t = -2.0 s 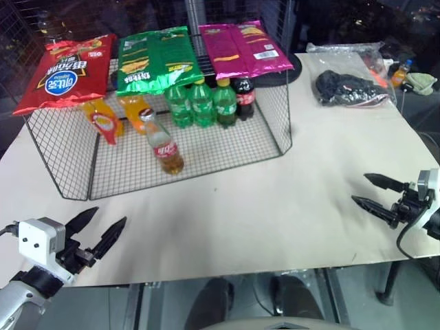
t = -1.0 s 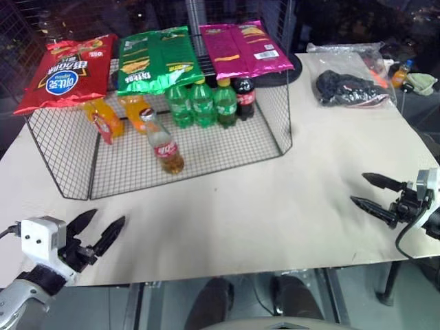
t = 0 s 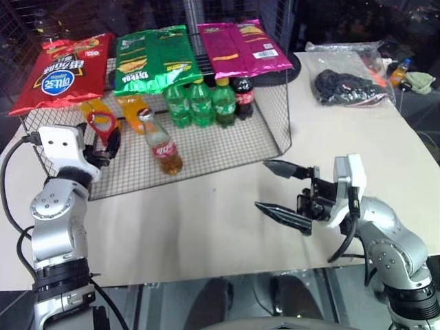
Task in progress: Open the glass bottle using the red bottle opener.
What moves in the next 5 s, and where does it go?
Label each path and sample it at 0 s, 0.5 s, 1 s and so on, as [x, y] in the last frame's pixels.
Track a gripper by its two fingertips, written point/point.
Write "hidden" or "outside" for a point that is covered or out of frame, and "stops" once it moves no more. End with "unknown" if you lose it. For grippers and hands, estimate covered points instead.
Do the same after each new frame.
red bottle opener: [102, 126] [102, 123] [92, 121] [97, 122] [100, 125] [114, 138] [141, 154] [202, 155] [219, 163] [222, 167] [222, 169]
left gripper: [85, 123]/[118, 126] [78, 126]/[111, 129] [93, 124]/[99, 123] [101, 124]/[106, 124] [109, 126]/[114, 125] [127, 140]/[131, 139] [153, 157]/[157, 158] [211, 157]/[215, 159] [227, 166]/[231, 168] [228, 168]/[232, 171] [228, 168]/[233, 172]
right gripper: [263, 162]/[254, 203] [265, 163]/[255, 201] [264, 162]/[254, 200] [263, 159]/[253, 200] [262, 157]/[251, 199] [260, 159]/[250, 198] [255, 170]/[244, 200] [234, 184]/[222, 204] [227, 185]/[215, 199] [226, 187]/[219, 196] [226, 190]/[222, 196]

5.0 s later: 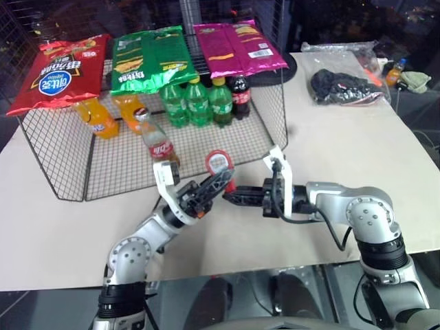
red bottle opener: [222, 169] [238, 150] [253, 131] [257, 126] [259, 123] [261, 121] [273, 110] [276, 109] [274, 113] [270, 114] [265, 113]
glass cola bottle: [160, 146] [160, 146] [160, 146] [164, 147] [171, 148] [178, 150] [198, 165] [207, 176] [210, 179] stops
red metal bottle cap: [142, 113] [142, 113] [142, 113] [146, 114] [151, 115] [156, 117] [184, 134] [198, 149] [201, 152] [207, 155] [206, 154]
left gripper: [228, 168]/[233, 172] [182, 151]/[203, 157] [135, 133]/[172, 141] [133, 128]/[170, 135] [149, 130]/[180, 136] [165, 132]/[190, 137] [187, 145]/[213, 156] [194, 151]/[227, 169] [193, 152]/[227, 173] [200, 156]/[220, 166] [199, 155]/[218, 164]
right gripper: [226, 190]/[222, 196] [242, 168]/[236, 174] [257, 147]/[250, 152] [261, 140]/[253, 146] [263, 138]/[256, 143] [264, 135]/[259, 141] [276, 124]/[270, 129] [279, 123]/[271, 128] [277, 127]/[270, 132] [274, 128]/[267, 132] [270, 126]/[263, 131]

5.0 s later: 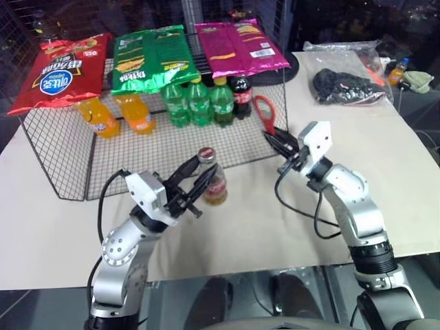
red bottle opener: [265, 113] [244, 131] [222, 148] [218, 149] [219, 142] [224, 123] [232, 125] [219, 150] [218, 147] [225, 128] [235, 122]
right gripper: [270, 126]/[263, 131] [251, 136]/[247, 144] [232, 146]/[232, 156] [230, 140]/[232, 153] [232, 127]/[236, 140] [237, 113]/[239, 125] [244, 118]/[245, 130] [229, 146]/[230, 157] [230, 136]/[233, 148] [239, 113]/[242, 126] [249, 110]/[251, 123]

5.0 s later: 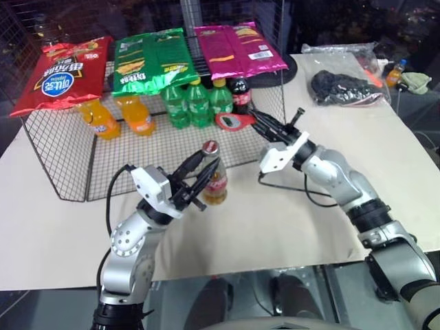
red bottle opener: [235, 122] [233, 141] [232, 139] [233, 141] [233, 142] [227, 147] [221, 152] [222, 148] [219, 143] [215, 150] [214, 151]
glass cola bottle: [214, 177] [214, 177] [214, 177] [211, 178] [209, 179] stops
red metal bottle cap: [211, 147] [211, 147] [209, 148] [205, 150] [201, 152] [198, 154] [194, 157] [197, 153] [201, 152] [198, 154] [197, 156]
left gripper: [203, 150]/[220, 157] [203, 150]/[220, 157] [201, 151]/[219, 159] [199, 158]/[223, 171] [196, 165]/[228, 183] [194, 166]/[228, 183] [191, 167]/[229, 181] [194, 164]/[229, 181] [196, 162]/[229, 181] [195, 162]/[229, 177] [193, 160]/[227, 169]
right gripper: [249, 110]/[251, 123] [246, 131]/[247, 142] [245, 129]/[247, 142] [245, 131]/[247, 143] [245, 132]/[247, 144] [240, 136]/[242, 148] [234, 141]/[236, 153] [234, 139]/[236, 151] [232, 133]/[233, 145] [228, 139]/[231, 152] [227, 140]/[230, 153]

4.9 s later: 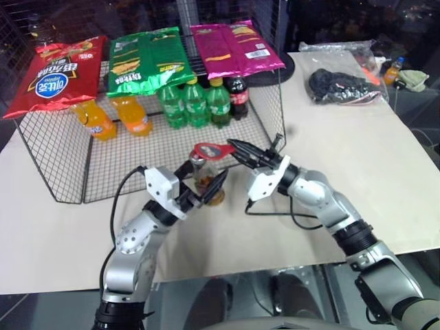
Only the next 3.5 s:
red bottle opener: [214, 151] [213, 152] [209, 152] [205, 146] [203, 147] [215, 110] [226, 93] [236, 101]
glass cola bottle: [207, 180] [207, 181] [207, 181] [207, 175] [207, 175] [209, 179] [210, 180] [215, 176]
red metal bottle cap: [197, 156] [196, 157] [196, 157] [197, 150] [196, 150] hidden [192, 243] [191, 250]
left gripper: [193, 159]/[228, 169] [194, 161]/[226, 168] [194, 161]/[226, 168] [191, 157]/[226, 163] [189, 158]/[226, 163] [192, 163]/[228, 167] [194, 163]/[229, 167] [203, 157]/[233, 174]
right gripper: [227, 140]/[230, 153] [226, 140]/[229, 153] [221, 142]/[224, 155] [217, 129]/[223, 142] [215, 126]/[222, 140] [233, 86]/[239, 105] [245, 75]/[248, 94] [251, 93]/[252, 108]

